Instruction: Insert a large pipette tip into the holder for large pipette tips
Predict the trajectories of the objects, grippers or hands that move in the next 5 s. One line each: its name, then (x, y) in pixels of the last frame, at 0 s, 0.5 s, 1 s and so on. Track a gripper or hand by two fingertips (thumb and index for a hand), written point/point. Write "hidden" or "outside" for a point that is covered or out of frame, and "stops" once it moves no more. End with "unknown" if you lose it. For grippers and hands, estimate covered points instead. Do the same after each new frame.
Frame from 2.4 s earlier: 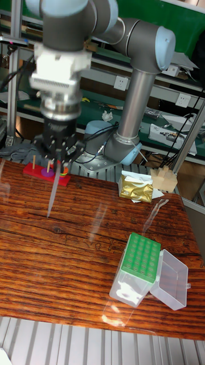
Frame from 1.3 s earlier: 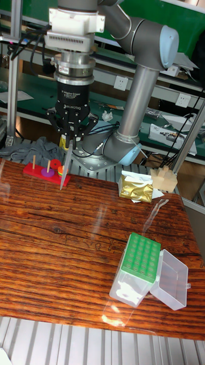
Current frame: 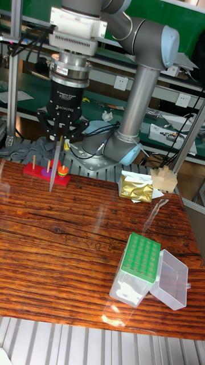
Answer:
large translucent pipette tip: (55, 167) (62, 170) (70, 173) (77, 176) (90, 198) (93, 207) (91, 216) (96, 221) (103, 224) (109, 227) (120, 230)
black two-finger gripper: (54, 150)/(61, 151) (61, 153)/(68, 154) (67, 156)/(75, 157) (74, 159)/(81, 160) (87, 178)/(95, 179) (89, 186)/(96, 187) (86, 194)/(94, 195) (90, 198)/(97, 199) (95, 201)/(102, 202) (100, 204)/(108, 205) (110, 206)/(118, 206)

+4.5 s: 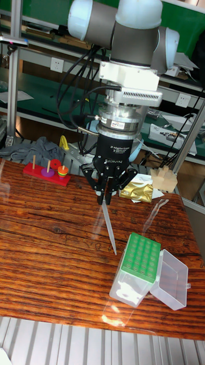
large translucent pipette tip: (109, 227) (120, 230) (126, 230) (131, 227) (135, 224) (137, 217) (137, 208) (138, 206) (138, 206) (140, 207) (142, 209)
black two-finger gripper: (100, 204)/(108, 205) (110, 206)/(118, 206) (117, 205)/(125, 205) (123, 202)/(131, 202) (129, 199)/(136, 199) (132, 193)/(139, 194) (134, 187)/(141, 187) (135, 185)/(142, 185) (135, 185)/(142, 186) (137, 186)/(144, 187) (138, 187)/(145, 188)

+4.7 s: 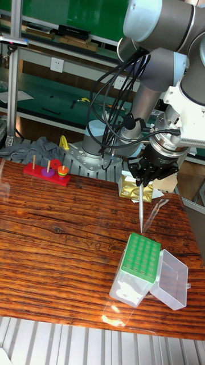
large translucent pipette tip: (141, 208) (142, 210) (143, 212) (148, 203) (148, 199) (141, 200) (139, 203) (143, 209) (146, 215) (151, 218) (155, 220)
black two-finger gripper: (138, 186)/(145, 187) (139, 188)/(146, 188) (139, 189)/(146, 190) (144, 181)/(151, 182) (144, 176)/(151, 177) (138, 177)/(145, 178) (135, 180)/(143, 181) (138, 185)/(145, 186) (140, 191)/(147, 191) (143, 194)/(151, 194) (148, 196)/(155, 197)

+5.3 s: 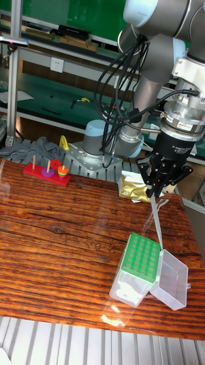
large translucent pipette tip: (157, 221) (159, 218) (162, 216) (162, 214) (155, 218) (151, 217) (151, 212) (150, 208) (146, 204) (142, 201) (141, 198)
black two-finger gripper: (149, 197)/(157, 198) (151, 194)/(159, 194) (153, 190)/(161, 191) (154, 189)/(162, 189) (148, 193)/(155, 194) (145, 193)/(153, 194) (145, 190)/(153, 190) (145, 186)/(153, 187) (143, 183)/(150, 183) (139, 179)/(146, 180) (138, 177)/(145, 178)

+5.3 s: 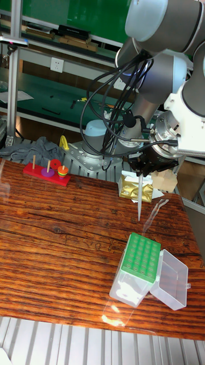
large translucent pipette tip: (140, 197) (140, 198) (141, 199) (139, 199) (137, 199) (136, 198) (135, 199) (135, 199) (136, 199) (138, 200) (138, 200)
black two-finger gripper: (138, 176)/(145, 176) (138, 177)/(145, 178) (139, 178)/(146, 179) (138, 178)/(145, 179) (136, 177)/(143, 178) (134, 177)/(141, 178) (134, 177)/(141, 178) (134, 177)/(141, 178) (135, 177)/(142, 178) (136, 178)/(143, 179) (136, 178)/(143, 179)

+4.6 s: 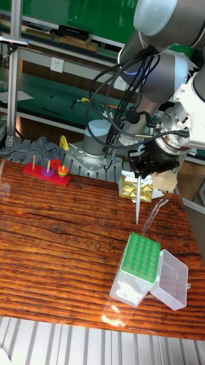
large translucent pipette tip: (138, 200) (138, 200) (138, 201) (139, 200) (139, 196) (138, 194) (137, 195) (137, 196) (132, 197) (127, 198) (123, 199)
clear tip box with green rack: (146, 273) (146, 273) (146, 273) (145, 264) (140, 251) (136, 245) stops
black two-finger gripper: (136, 178)/(143, 179) (136, 178)/(143, 179) (136, 179)/(143, 180) (137, 178)/(144, 179) (136, 174)/(143, 175) (136, 173)/(143, 174) (135, 174)/(142, 175) (134, 175)/(141, 176) (130, 176)/(136, 177) (124, 177)/(131, 178) (120, 177)/(127, 178)
human hand: outside outside outside (114, 260)/(156, 280) (103, 259)/(147, 275) outside outside outside outside outside outside

